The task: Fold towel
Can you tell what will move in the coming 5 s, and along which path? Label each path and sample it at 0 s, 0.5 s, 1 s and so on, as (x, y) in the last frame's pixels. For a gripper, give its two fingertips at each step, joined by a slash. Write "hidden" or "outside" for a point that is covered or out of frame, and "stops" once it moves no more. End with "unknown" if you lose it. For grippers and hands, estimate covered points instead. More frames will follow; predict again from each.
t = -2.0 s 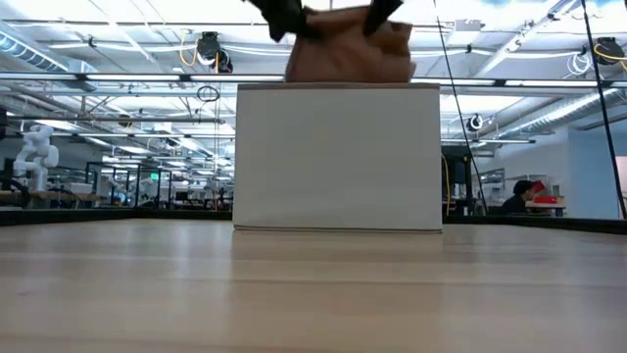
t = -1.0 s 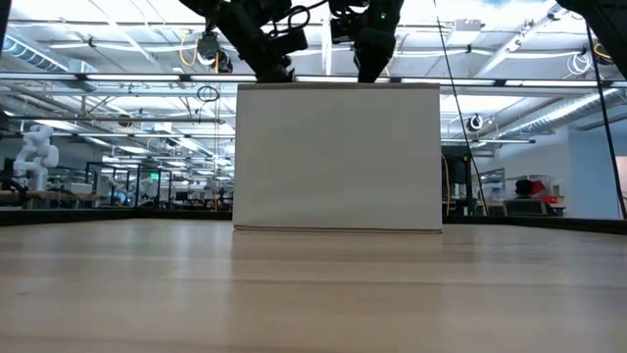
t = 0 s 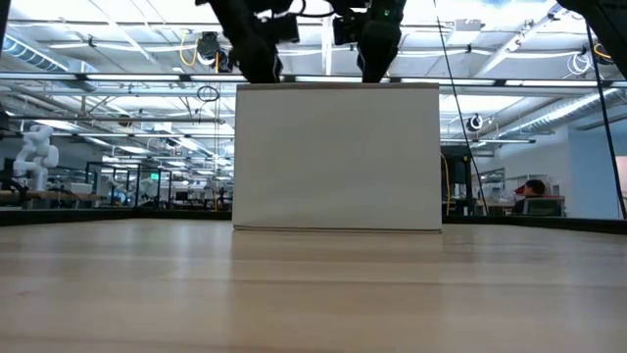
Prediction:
left gripper: (276, 114)/(286, 110) outside outside outside outside outside (171, 32)/(160, 12) (161, 52)/(151, 34) (159, 61)/(150, 43) stops
right gripper: (362, 106)/(372, 104) outside outside outside outside outside (510, 17)/(555, 0) (512, 35)/(552, 14) (505, 46)/(543, 25) stops

